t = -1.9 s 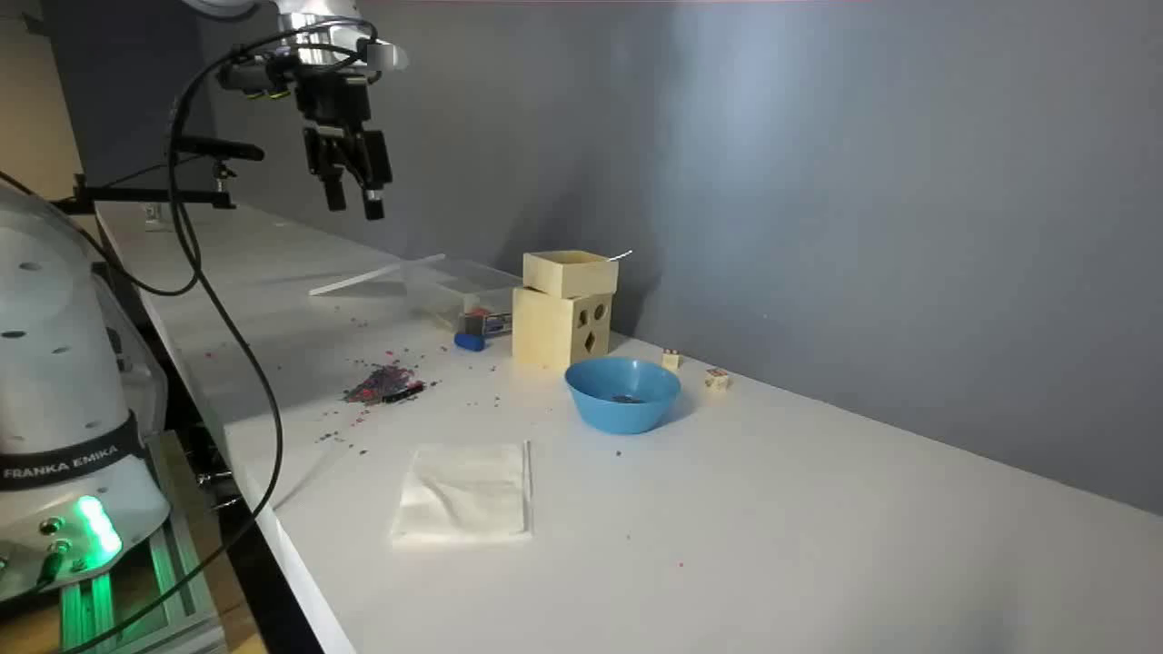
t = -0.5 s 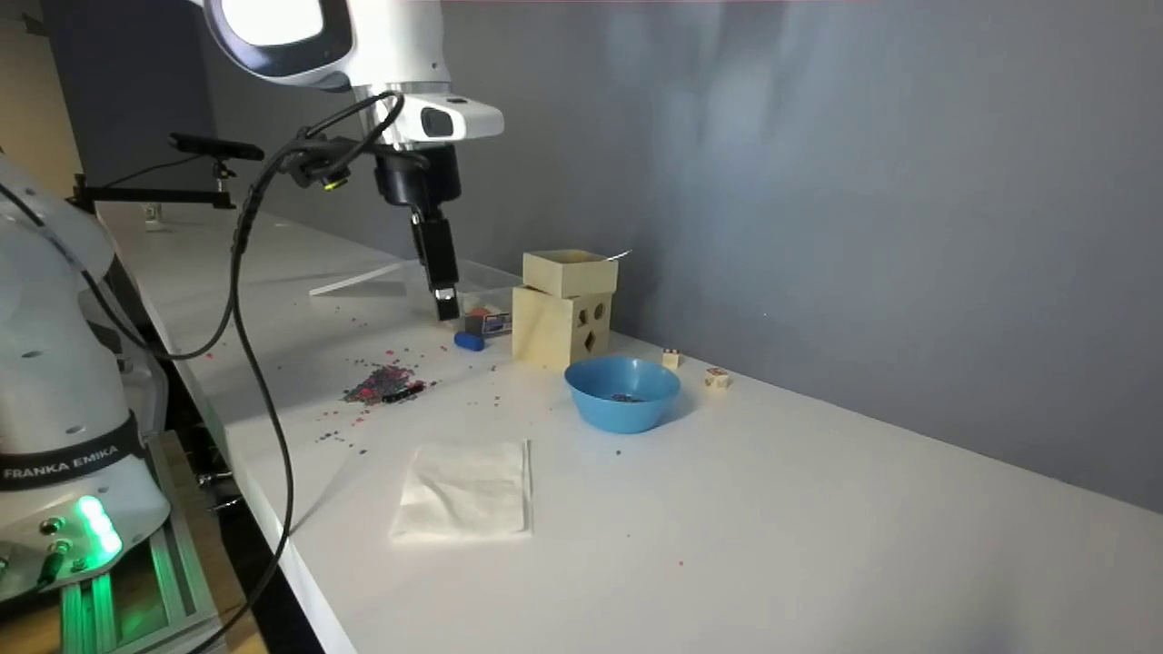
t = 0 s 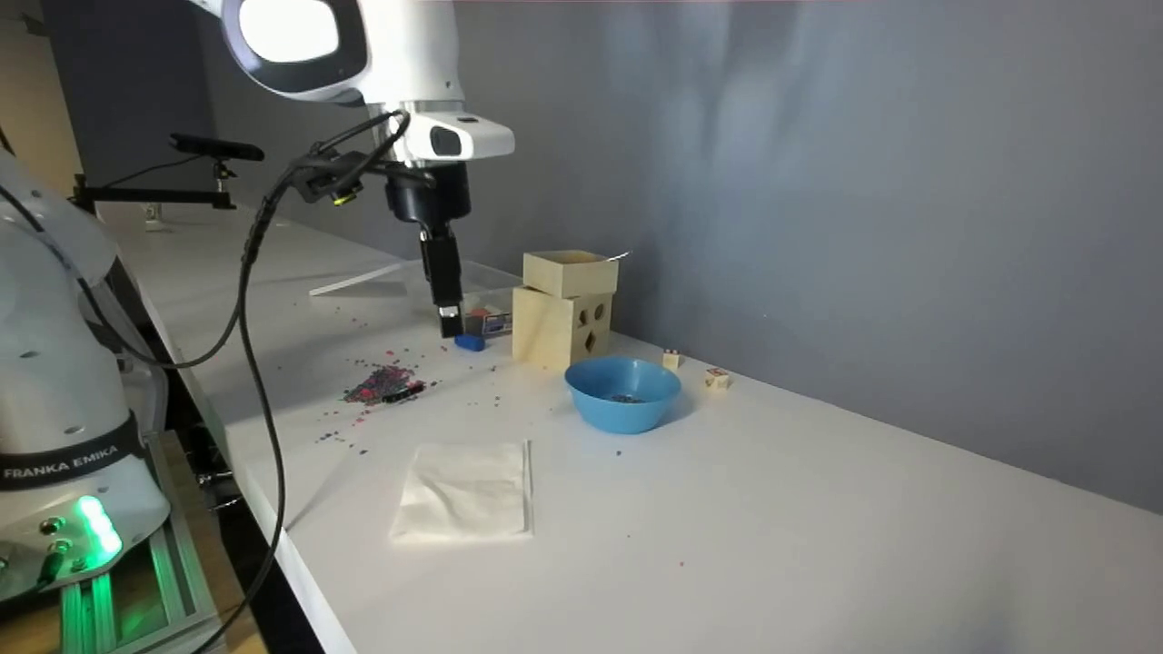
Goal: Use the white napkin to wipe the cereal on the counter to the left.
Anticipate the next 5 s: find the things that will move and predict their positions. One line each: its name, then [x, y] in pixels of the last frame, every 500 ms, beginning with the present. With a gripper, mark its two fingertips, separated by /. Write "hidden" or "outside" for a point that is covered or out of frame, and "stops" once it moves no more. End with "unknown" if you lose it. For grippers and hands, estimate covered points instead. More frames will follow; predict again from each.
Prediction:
white napkin: [465, 492] [465, 492] [465, 492] [465, 492] [465, 492] [465, 492] [468, 495] [475, 476] [480, 465] [452, 476] [440, 475]
gripper: [452, 335]/[448, 308] [473, 434]/[471, 395] [471, 471]/[470, 430] [471, 470]/[470, 430] [471, 470]/[470, 430] [463, 482]/[466, 445] [474, 493]/[477, 456] [486, 480]/[487, 461] [486, 466]/[485, 463] [463, 493]/[463, 493] [440, 488]/[440, 488]

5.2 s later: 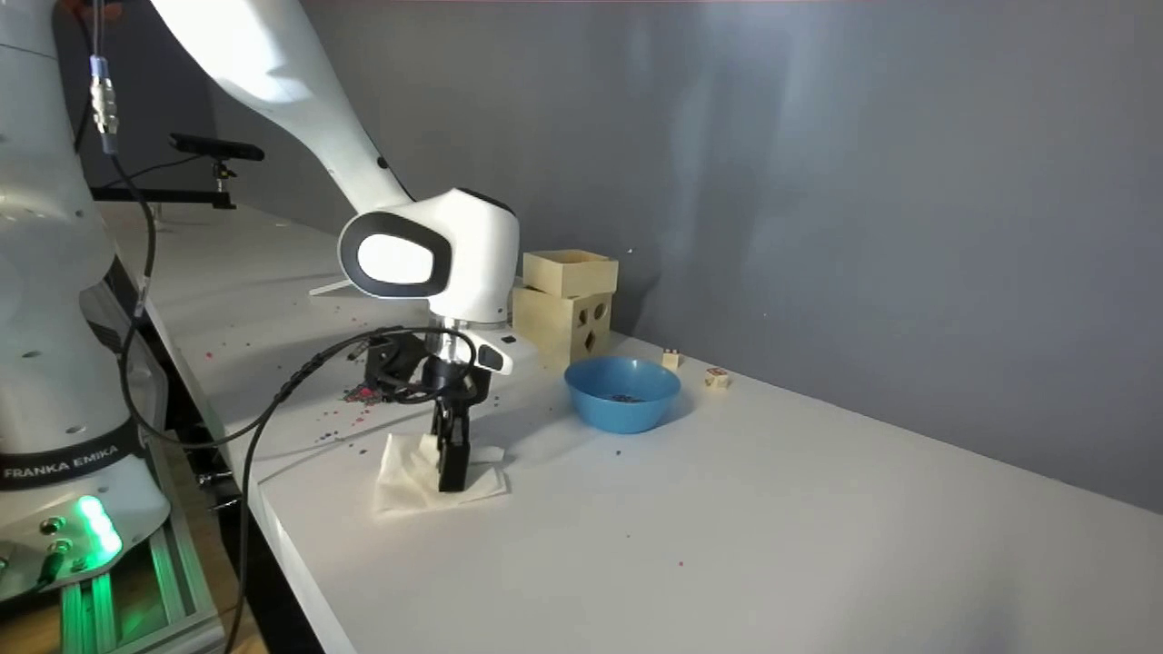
white napkin: [438, 472] [457, 471] [464, 470] [480, 475] [488, 486] [491, 487] [491, 487] [491, 487] [491, 487] [491, 487] [498, 493]
gripper: [441, 487]/[441, 487] [463, 483]/[463, 483] [473, 479]/[473, 479] [481, 480]/[479, 472] [495, 482]/[480, 459] [500, 481]/[477, 456] [505, 459]/[485, 435] [457, 453]/[449, 423] [456, 483]/[448, 438] [493, 478]/[473, 440] [509, 508]/[493, 479]

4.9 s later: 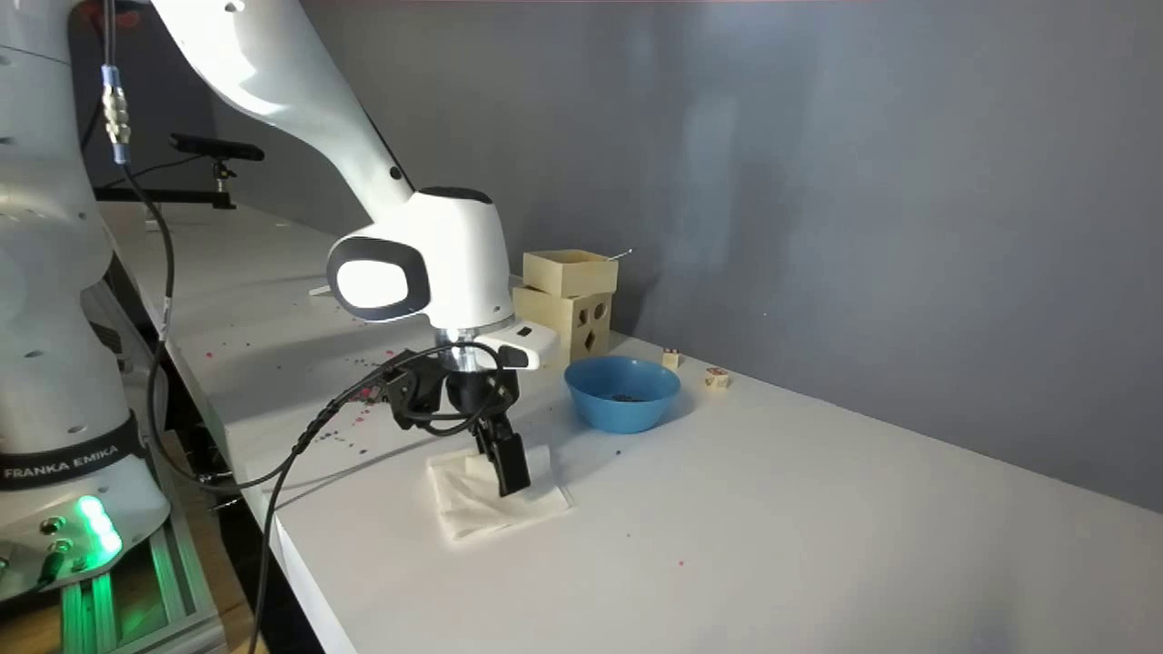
white napkin: [496, 492] [514, 496] [475, 509] [398, 528] [354, 520] [352, 503] [349, 501] [322, 484] [323, 465] [342, 446] [361, 425]
gripper: [509, 504]/[491, 473] [515, 496]/[508, 485] [494, 462]/[494, 462] [394, 498]/[393, 497] [375, 494]/[375, 493] [369, 471]/[369, 471] [366, 472]/[366, 471] [340, 463]/[340, 463] [347, 452]/[346, 452] [354, 443]/[354, 443] [377, 420]/[377, 420]

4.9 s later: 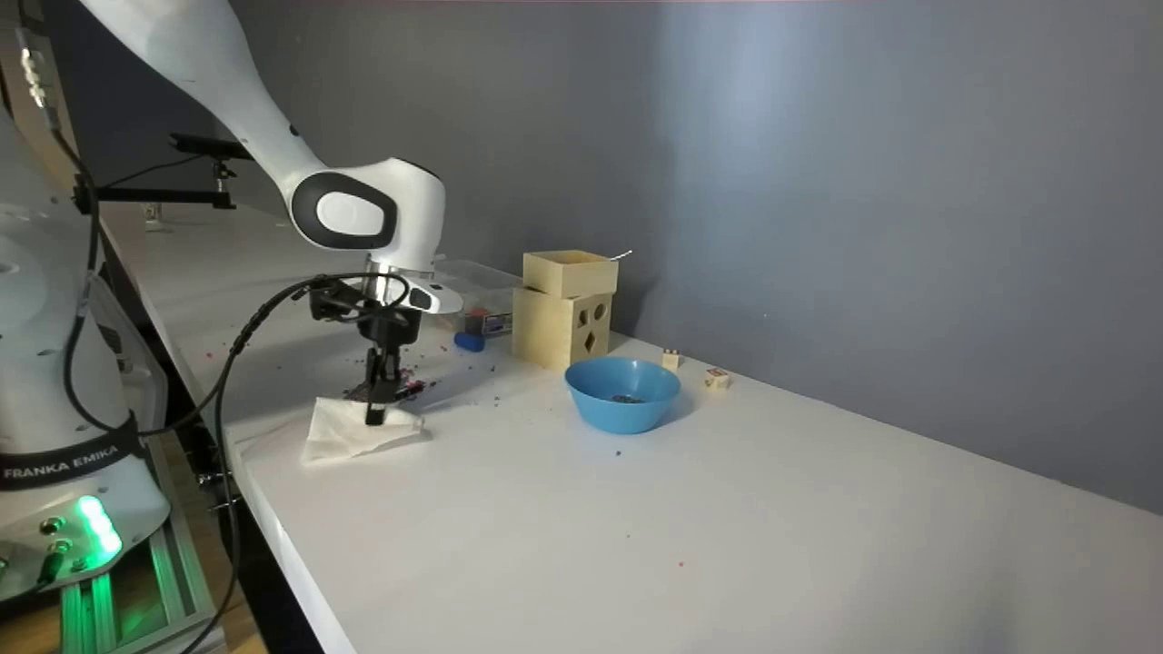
white napkin: [358, 429] [377, 400] [389, 393] [430, 376] [492, 345] [516, 349] [536, 369] [551, 385] [560, 385] [558, 368] [546, 367]
gripper: [374, 423]/[374, 423] [391, 395]/[391, 395] [390, 385]/[390, 384] [430, 355]/[430, 355] [494, 325]/[494, 325] [517, 333]/[516, 333] [535, 343]/[535, 343] [573, 366]/[572, 367] [585, 380]/[584, 380] [588, 340]/[587, 340] [551, 339]/[550, 339]

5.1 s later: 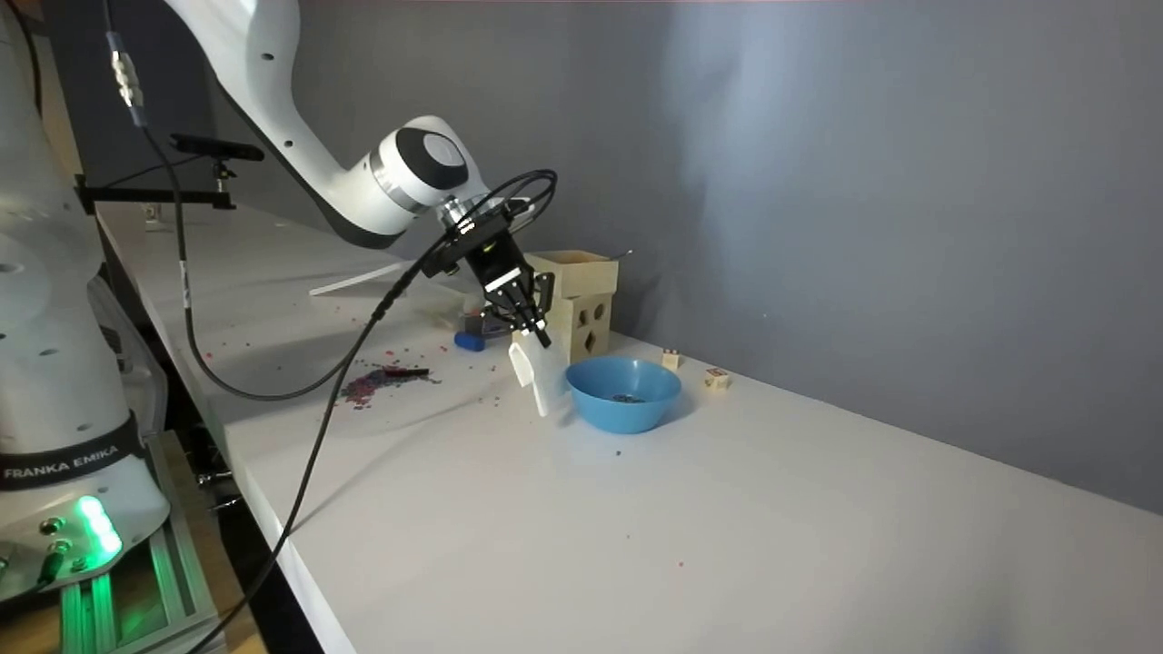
white napkin: [540, 371] [540, 371] [543, 378] [543, 402] [537, 420] [512, 412] [479, 388] [479, 375] [464, 369] [426, 374] [457, 344]
gripper: [547, 344]/[546, 345] [547, 344]/[546, 345] [550, 351]/[549, 351] [542, 382]/[541, 383] [532, 415]/[531, 415] [503, 407]/[502, 407] [466, 382]/[465, 382] [470, 371]/[469, 371] [450, 367]/[449, 367] [412, 354]/[411, 354] [446, 326]/[445, 326]

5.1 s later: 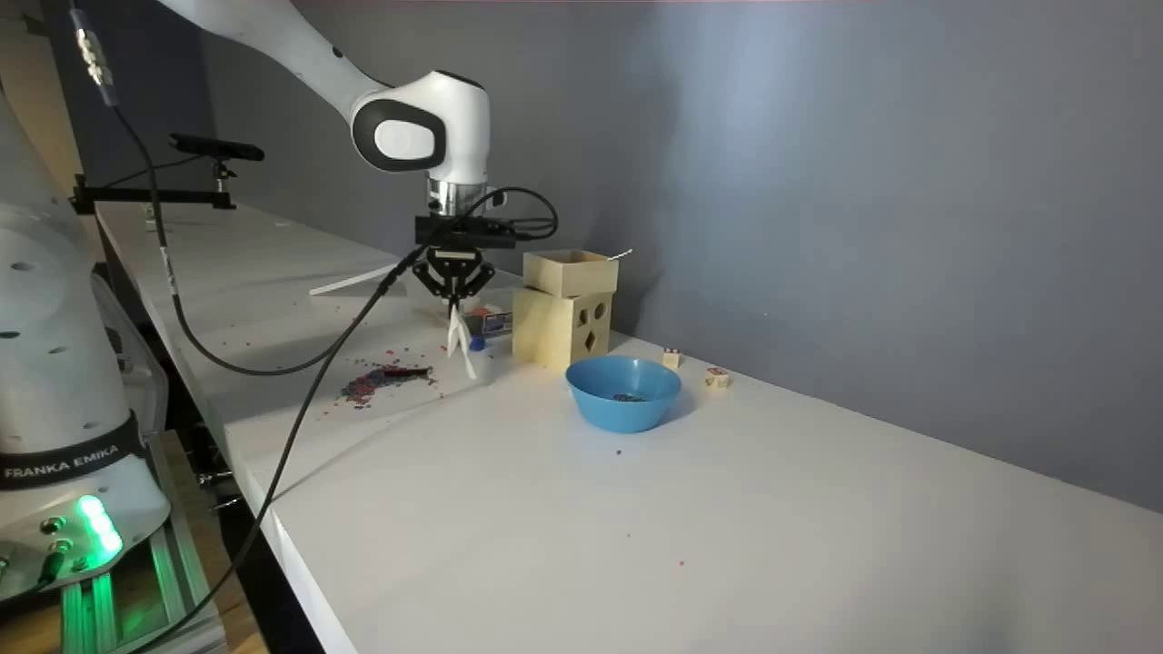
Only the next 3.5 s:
white napkin: [462, 340] [460, 330] [407, 298] [366, 276] [383, 282] [374, 280] [365, 279] [356, 278]
gripper: [453, 318]/[453, 318] [458, 310]/[456, 310] [396, 275]/[395, 275] [359, 257]/[358, 257] [376, 263]/[375, 263] [387, 274]/[387, 274] [373, 271]/[373, 272] [353, 268]/[352, 269]

